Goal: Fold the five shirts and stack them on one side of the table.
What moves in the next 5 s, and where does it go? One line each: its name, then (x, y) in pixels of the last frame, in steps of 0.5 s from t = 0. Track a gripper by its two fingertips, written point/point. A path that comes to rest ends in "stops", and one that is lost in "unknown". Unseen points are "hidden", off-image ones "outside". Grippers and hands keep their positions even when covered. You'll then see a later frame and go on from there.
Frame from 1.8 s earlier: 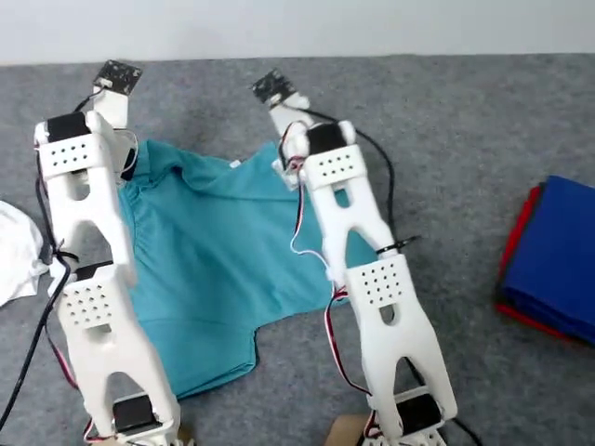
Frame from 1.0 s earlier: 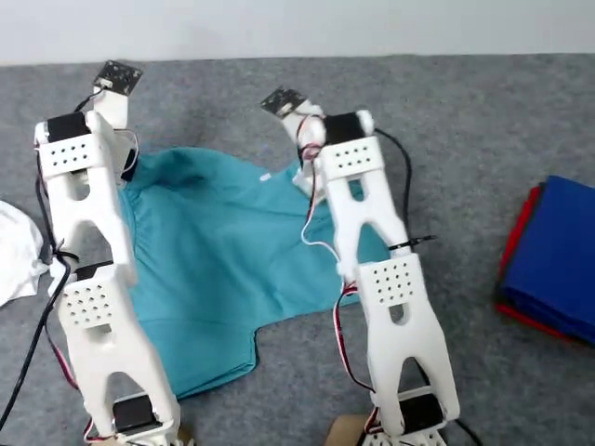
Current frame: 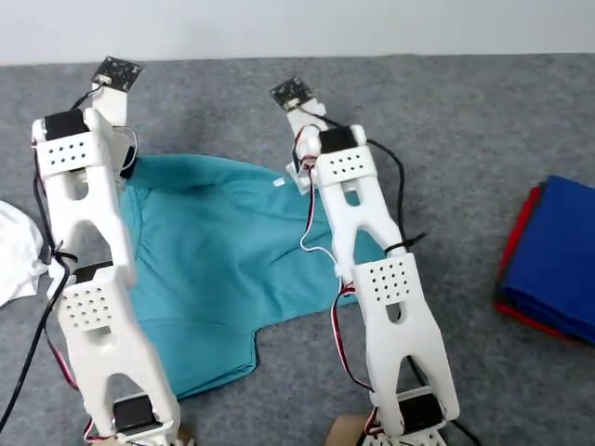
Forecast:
teal printed T-shirt: (237, 261) (234, 254) (232, 238) (238, 175) (250, 203) (261, 238) (272, 229) (280, 208) (281, 215) (279, 235) (279, 248)
left gripper: (124, 180)/(116, 178) (124, 158)/(116, 156) (113, 119)/(105, 117) (48, 37)/(40, 35) (2, 81)/(0, 79) (97, 98)/(91, 96) (173, 90)/(165, 88) (184, 85)/(176, 82) (178, 116)/(171, 112) (173, 177)/(167, 172) (173, 239)/(167, 234)
right gripper: (307, 183)/(314, 179) (308, 165)/(316, 162) (327, 131)/(335, 127) (428, 41)/(443, 38) (497, 79)/(521, 80) (452, 123)/(467, 121) (417, 117)/(425, 114) (412, 96)/(420, 94) (411, 123)/(419, 121) (413, 168)/(421, 165) (414, 204)/(422, 201)

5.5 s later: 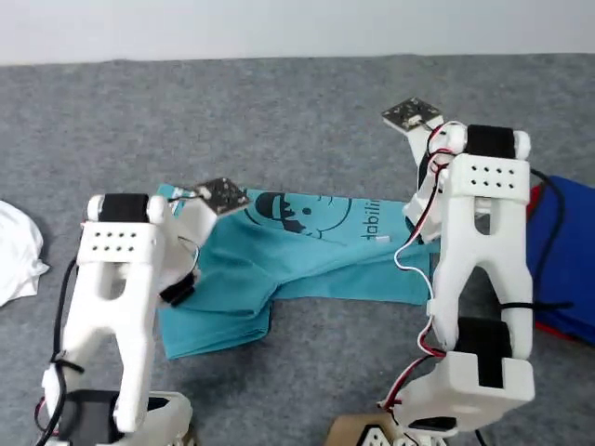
left gripper: (174, 301)/(167, 296) (179, 311)/(163, 303) (173, 307)/(151, 296) (153, 278)/(139, 273) (166, 295)/(155, 292) (167, 295)/(155, 292) (167, 295)/(156, 293) (167, 296)/(156, 293) (166, 292)/(155, 289) (163, 281)/(153, 279) (161, 270)/(150, 268)
right gripper: (416, 240)/(423, 236) (418, 240)/(434, 234) (417, 234)/(440, 226) (402, 232)/(421, 226) (395, 279)/(408, 275) (400, 302)/(410, 299) (400, 281)/(410, 279) (400, 261)/(410, 259) (402, 239)/(412, 238) (406, 216)/(417, 216) (411, 193)/(421, 193)

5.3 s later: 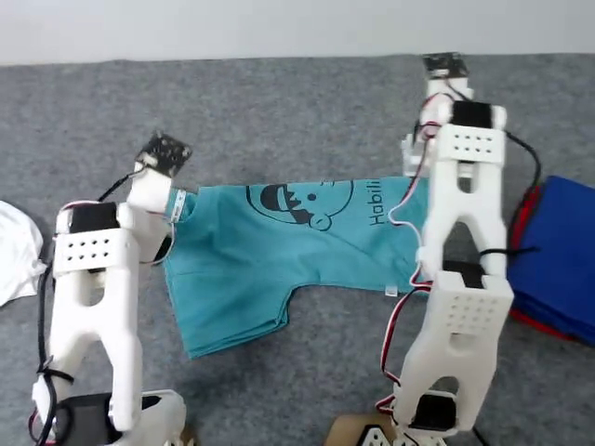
left gripper: (159, 264)/(149, 262) (191, 275)/(179, 273) (181, 281)/(171, 279) (173, 279)/(163, 277) (170, 282)/(160, 281) stops
right gripper: (414, 179)/(424, 179) (393, 198)/(403, 197) (403, 186)/(413, 186) (392, 185)/(403, 185) (401, 197)/(411, 197) (416, 214)/(425, 215) (406, 225)/(416, 226) (404, 224)/(414, 224) (414, 225)/(423, 226) (408, 239)/(417, 240) (413, 205)/(422, 206)

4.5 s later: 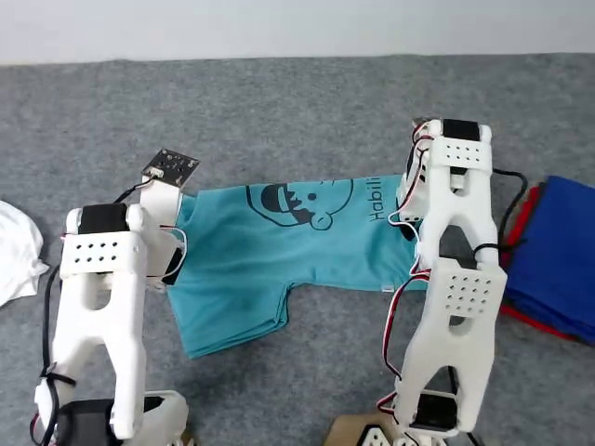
right gripper: (408, 239)/(417, 240) (413, 205)/(422, 206) (401, 191)/(410, 191) (388, 176)/(398, 176) (388, 169)/(398, 168) (406, 173)/(416, 173) (416, 180)/(425, 180) (408, 205)/(418, 206) (404, 214)/(414, 215) (403, 218)/(413, 219) (399, 224)/(409, 225)

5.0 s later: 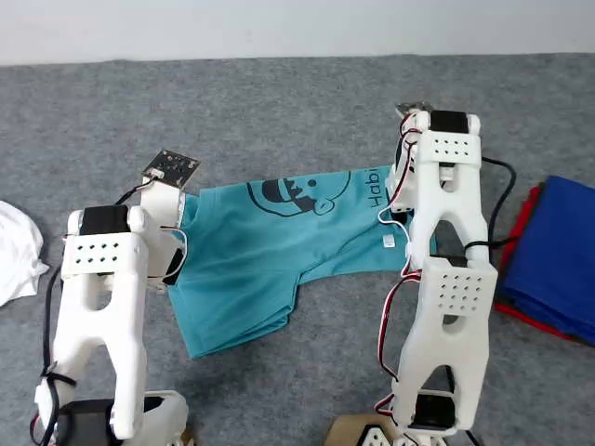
teal printed T-shirt: (283, 244) (283, 244) (283, 245) (283, 246) (283, 246) (283, 246) (283, 246) (283, 246) (280, 248) (274, 256) (274, 256)
left gripper: (170, 285)/(161, 284) (170, 285)/(161, 284) (170, 285)/(161, 284) (170, 285)/(161, 284) (169, 281)/(160, 280) (192, 289)/(183, 286) (232, 311)/(222, 306) (256, 329)/(247, 324) (248, 336)/(239, 332) (224, 335)/(215, 333) (229, 330)/(218, 327)
right gripper: (399, 224)/(409, 225) (392, 226)/(403, 226) (377, 228)/(387, 227) (390, 232)/(400, 232) (409, 244)/(418, 245) (428, 247)/(438, 249) (462, 237)/(471, 240) (493, 246)/(502, 250) (496, 249)/(505, 253) (465, 243)/(475, 246) (430, 235)/(441, 236)

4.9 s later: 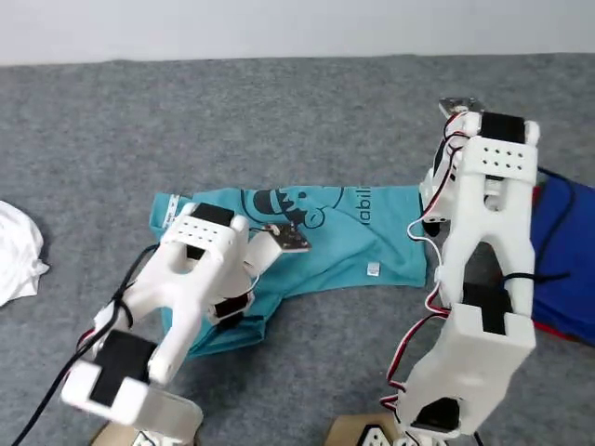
left gripper: (228, 328)/(218, 325) (236, 340)/(221, 336) (241, 336)/(227, 333) (242, 335)/(230, 333) (233, 348)/(222, 345) (223, 350)/(211, 347) (231, 319)/(222, 316) (236, 299)/(228, 296) (235, 295)/(228, 293) (230, 296)/(222, 294) (193, 289)/(185, 287)
right gripper: (430, 235)/(441, 236) (430, 235)/(441, 236) (430, 235)/(441, 236) (430, 235)/(441, 236) (430, 235)/(441, 236) (426, 236)/(436, 237) (399, 244)/(409, 244) (405, 255)/(414, 254) (424, 253)/(433, 253) (405, 262)/(415, 261) (403, 270)/(413, 269)

